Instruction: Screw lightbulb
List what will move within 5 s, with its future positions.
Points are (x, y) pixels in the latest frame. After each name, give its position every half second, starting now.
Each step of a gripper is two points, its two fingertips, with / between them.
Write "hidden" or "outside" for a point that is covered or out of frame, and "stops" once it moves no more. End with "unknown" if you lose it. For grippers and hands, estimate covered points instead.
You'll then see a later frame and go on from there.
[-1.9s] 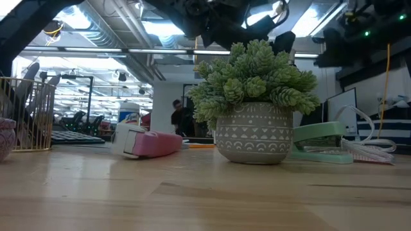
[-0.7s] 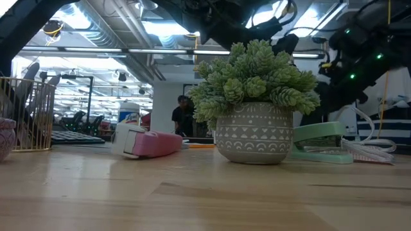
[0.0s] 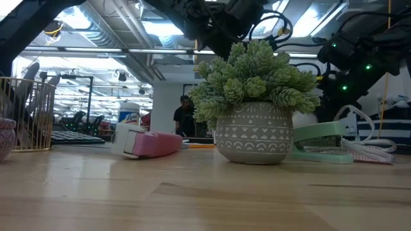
white light bulb: (298, 124) (295, 124) (295, 124) (267, 128) (240, 132) (218, 135) (216, 135) (217, 135) (218, 135) (220, 135) (222, 135)
white power cord: (362, 141) (362, 141) (362, 141) (358, 139) (355, 137) (352, 136) stops
robot's left gripper: (276, 97)/(276, 97) (275, 98)/(275, 98) (272, 100)/(272, 100) (266, 108)/(266, 108) (252, 119)/(252, 119) (236, 128)/(236, 128) (231, 97)/(231, 97) (208, 101)/(208, 101) (214, 111)/(214, 111) (208, 120)/(208, 120) (216, 134)/(216, 134)
robot's right gripper: (310, 130)/(315, 129) (307, 124)/(312, 124) (298, 117)/(302, 117) (298, 140)/(302, 139) (289, 141)/(292, 142) (285, 140)/(288, 142) (273, 123)/(276, 125) (271, 99)/(273, 102) (271, 93)/(273, 94) stops

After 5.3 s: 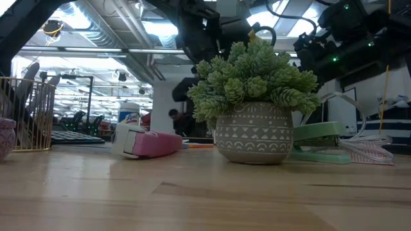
white power cord: (352, 135) (352, 135) (352, 135) (352, 135) (354, 135) (357, 136) (360, 136) stops
robot's left gripper: (233, 129)/(233, 129) (241, 126)/(241, 126) (241, 125)/(235, 129) (248, 139)/(237, 145) (247, 149)/(239, 154) (253, 148)/(251, 151) (254, 141)/(254, 142) (235, 148)/(234, 149) (239, 147)/(240, 147) (256, 116)/(259, 114) (287, 57)/(291, 48)
robot's right gripper: (271, 93)/(273, 95) (271, 93)/(273, 95) (271, 93)/(273, 95) (271, 93)/(273, 95) (270, 91)/(272, 93) (269, 83)/(271, 85) (277, 67)/(279, 70) (281, 80)/(283, 83) (283, 77)/(285, 80) (293, 61)/(294, 65) (297, 53)/(298, 57)

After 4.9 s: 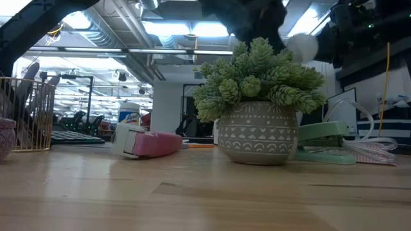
white light bulb: (297, 50) (281, 15) (274, 17) (247, 44) (254, 30) (263, 35) (272, 37) (272, 42) stops
robot's left gripper: (282, 69)/(286, 61) (284, 19)/(288, 11) (278, 31)/(282, 24) (256, 51)/(257, 43) (267, 41)/(269, 33) (273, 44)/(277, 38) (277, 51)/(282, 46) (276, 59)/(281, 55) stops
robot's right gripper: (296, 53)/(298, 57) (297, 55)/(299, 58) (297, 55)/(299, 58) (297, 54)/(299, 58) (285, 40)/(288, 44) (283, 39)/(286, 43) (283, 40)/(286, 43) (284, 32)/(287, 36) (287, 11)/(289, 16) (274, 7)/(276, 12) (268, 25)/(271, 29)

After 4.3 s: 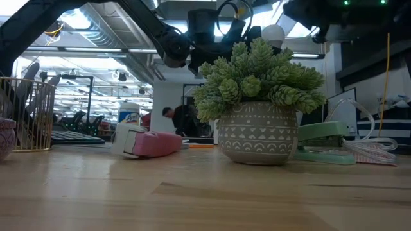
robot's left gripper: (276, 60)/(281, 56) (276, 60)/(281, 56) (277, 60)/(282, 55) (274, 63)/(283, 58) (273, 63)/(283, 55) (266, 68)/(276, 60) (255, 74)/(263, 67) (263, 48)/(267, 45) (275, 19)/(275, 19) (265, 22)/(265, 22) (269, 18)/(269, 18)
robot's right gripper: (284, 7)/(286, 12) (268, 18)/(271, 22) (268, 27)/(271, 31) stops

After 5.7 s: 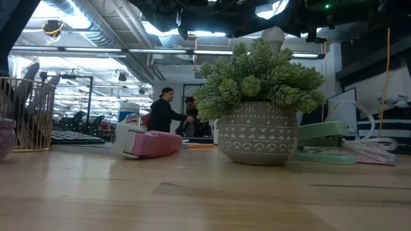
robot's left gripper: (273, 27)/(273, 27) (272, 28)/(272, 28) (272, 27)/(273, 27) (273, 26)/(274, 26) (275, 28)/(275, 28) (278, 25)/(278, 25) (272, 38)/(272, 38) (270, 45)/(270, 45) (274, 41)/(274, 41) (259, 28)/(259, 28) (251, 32)/(252, 31)
robot's right gripper: (268, 24)/(271, 28) (270, 21)/(273, 25) (273, 17)/(276, 21) (282, 25)/(286, 27) (278, 34)/(282, 35) (278, 36)/(282, 37) (277, 37)/(282, 38) (276, 41)/(280, 42) (281, 39)/(285, 40) (289, 32)/(293, 34) (288, 37)/(292, 40)

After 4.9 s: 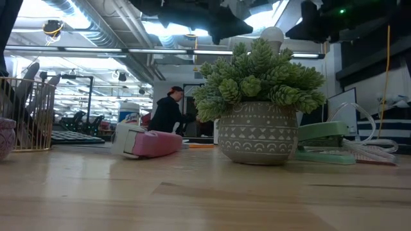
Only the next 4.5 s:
robot's left gripper: (252, 31)/(252, 31) (248, 24)/(248, 24) (259, 25)/(259, 24) (265, 23)/(265, 23) (265, 30)/(265, 30) (264, 33)/(265, 33) (264, 35)/(264, 35) (262, 40)/(262, 40) stops
robot's right gripper: (288, 37)/(292, 39) (286, 40)/(288, 41) (280, 43)/(281, 43) (279, 44)/(279, 44) (278, 44)/(278, 44) (277, 42)/(277, 42) (276, 42)/(277, 43) (284, 42)/(284, 42) (284, 42)/(284, 42) (286, 51)/(286, 52)

